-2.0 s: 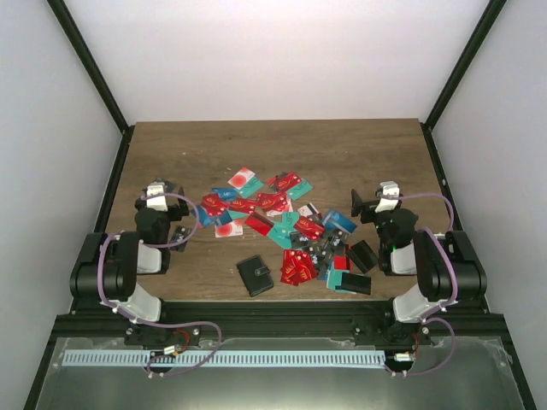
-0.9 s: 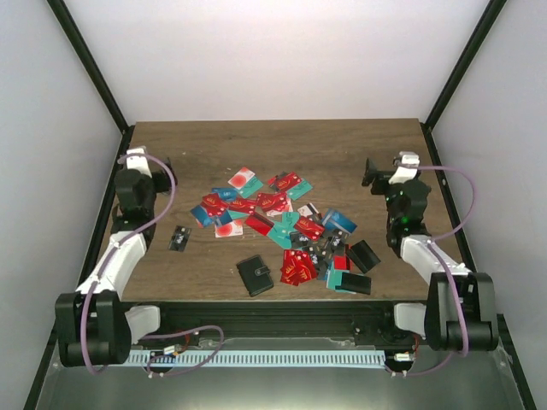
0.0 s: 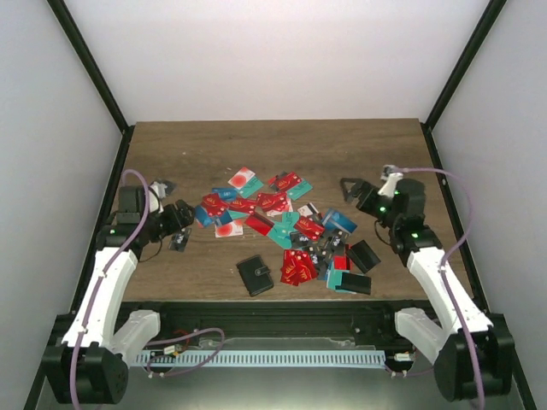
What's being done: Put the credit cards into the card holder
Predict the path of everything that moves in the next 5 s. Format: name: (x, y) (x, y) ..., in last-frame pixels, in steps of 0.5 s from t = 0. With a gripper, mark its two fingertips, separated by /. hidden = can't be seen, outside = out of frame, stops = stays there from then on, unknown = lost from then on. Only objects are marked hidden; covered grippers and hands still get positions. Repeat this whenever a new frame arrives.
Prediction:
black card holder: (255, 275) (255, 275) (255, 275) (255, 275) (260, 275) (262, 272) (264, 255) (267, 237) (273, 236) (276, 232) (279, 228)
robot's left gripper: (173, 222)/(195, 210) (202, 260)/(220, 250) (223, 271)/(238, 263) (237, 275)/(249, 270) (244, 278)/(252, 275) (251, 274)/(252, 274) (255, 253)/(256, 252) (257, 232)/(258, 232) (264, 232)/(264, 232) (265, 226)/(265, 226) (268, 224)/(268, 224)
robot's right gripper: (341, 180)/(362, 190) (288, 231)/(310, 231) (273, 262)/(295, 258) (273, 268)/(294, 267) (269, 271)/(289, 269) (270, 269)/(290, 266) (275, 263)/(297, 257) (276, 260)/(295, 254) (272, 269)/(281, 262) (281, 270)/(292, 267) (277, 253)/(283, 251)

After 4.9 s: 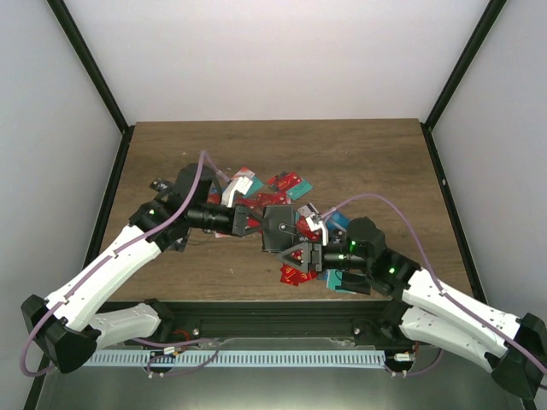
black card holder: (279, 228) (280, 227) (280, 221) (275, 214) (270, 214) (266, 217) (266, 221) (263, 222) (259, 222) (255, 221) (252, 225)
robot's left gripper: (267, 225)/(267, 225) (268, 225)/(269, 225) (254, 216)/(267, 218) (252, 212)/(252, 218) (257, 210)/(255, 213) (258, 213)/(257, 213) (259, 214)/(258, 215) (256, 205)/(256, 205) (254, 212)/(255, 213) (249, 216)/(251, 216) (248, 220)/(249, 220)
robot's right gripper: (278, 256)/(285, 254) (275, 242)/(277, 242) (276, 240)/(277, 239) (274, 229)/(273, 228) (271, 232)/(270, 231) (269, 236)/(268, 236) (266, 238)/(264, 237) (266, 228)/(273, 219) (256, 224)/(274, 218) (253, 220)/(272, 215) (284, 236)/(308, 237)

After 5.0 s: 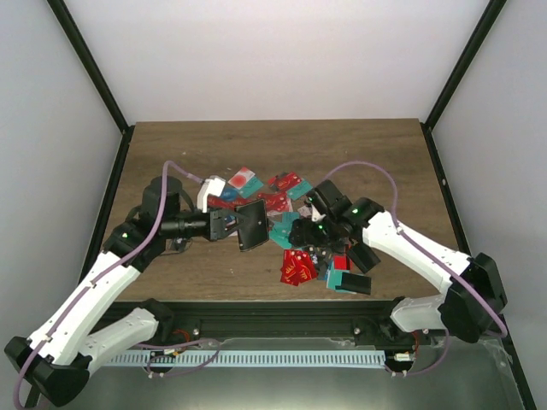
black card holder: (252, 225) (252, 225) (251, 231) (254, 230) (257, 253) (259, 257) (259, 257) (261, 263) (259, 262) (257, 261) (242, 259)
robot's left gripper: (247, 220)/(249, 220) (247, 220)/(249, 221) (247, 226)/(249, 226) (249, 224)/(250, 225) (251, 246)/(252, 246) (227, 260)/(250, 257) (226, 259)/(250, 256) (238, 257)/(260, 257) (247, 258)/(269, 261) (248, 258)/(249, 258) (226, 265)/(237, 265)
robot's right gripper: (289, 239)/(313, 240) (285, 231)/(300, 229) (266, 233)/(277, 231) (270, 231)/(271, 231) (275, 255)/(276, 255) (267, 260)/(268, 260) (266, 264)/(267, 264) (283, 281)/(284, 281) (282, 278)/(283, 279) (282, 276)/(283, 276) (278, 258)/(279, 258)

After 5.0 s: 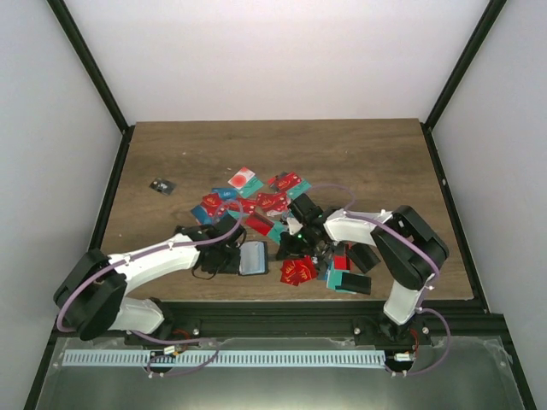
robot's left gripper: (226, 266)/(237, 266) (225, 251)/(243, 251) (222, 252)/(231, 253) (222, 261)/(229, 262) (224, 262)/(231, 262) (226, 255)/(232, 255) (203, 237)/(209, 236) (212, 249)/(218, 248) (221, 258)/(225, 257) stops
robot's right gripper: (277, 257)/(280, 258) (274, 250)/(285, 250) (258, 251)/(269, 254) (251, 254)/(262, 258) (250, 255)/(260, 260) (237, 251)/(247, 254) (219, 253)/(230, 257) (212, 246)/(224, 250) (231, 245)/(243, 248) (240, 256)/(253, 259) (227, 255)/(240, 258)

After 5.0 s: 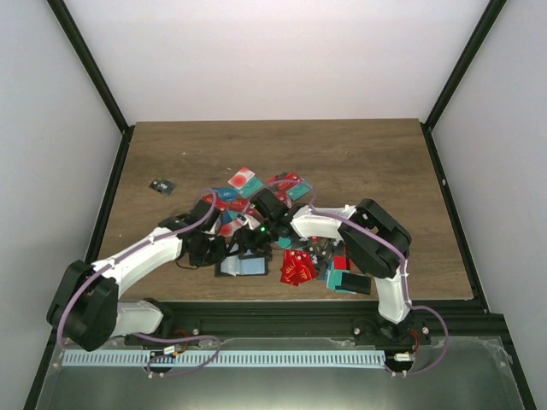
red credit card: (304, 266) (304, 266) (304, 266) (304, 266) (304, 266) (304, 266) (305, 266) (305, 267) (306, 267) (309, 262) (304, 224)
robot's left gripper: (221, 259)/(224, 258) (219, 255)/(222, 254) (222, 252)/(225, 251) (243, 251)/(246, 250) (286, 252)/(287, 252) (299, 253)/(300, 253) (294, 254)/(296, 254) (295, 255)/(295, 255) (296, 257)/(296, 257) (291, 250)/(293, 251) (271, 219)/(288, 218)
robot's right gripper: (226, 255)/(239, 258) (220, 256)/(232, 260) (221, 249)/(234, 253) (259, 239)/(275, 244) (301, 267)/(317, 279) (309, 273)/(319, 290) (308, 269)/(317, 287) (305, 265)/(314, 283) (306, 267)/(311, 276) (311, 267)/(311, 267) (305, 229)/(305, 229)

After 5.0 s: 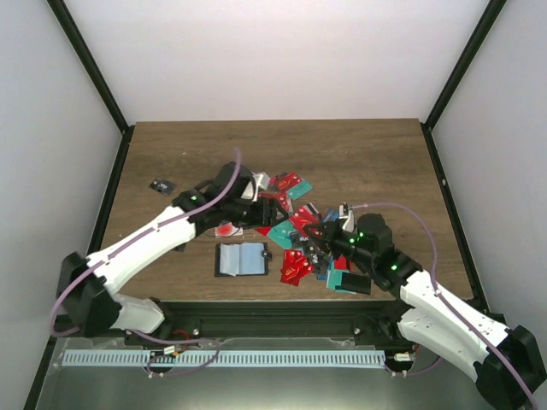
red credit card: (303, 221) (293, 180) (282, 174) (281, 176) (265, 197) (242, 228) (230, 245) (231, 247) (233, 247) (232, 252) (235, 254)
robot's left gripper: (270, 218)/(287, 216) (276, 194)/(284, 187) (275, 184)/(277, 180) (275, 182)/(276, 182) (263, 197)/(263, 197) (239, 229)/(239, 229) (224, 246)/(224, 246) (233, 250)/(233, 250) (230, 244)/(231, 244) (231, 252)/(231, 252) (234, 254)/(235, 254)
robot's right gripper: (305, 227)/(305, 227) (297, 188)/(297, 188) (284, 186)/(284, 186) (281, 187)/(281, 187) (286, 198)/(290, 206) (285, 216)/(294, 221) (279, 230)/(289, 233) (270, 243)/(280, 245) (270, 248)/(280, 251) (269, 250)/(278, 253) (269, 254)/(277, 257)

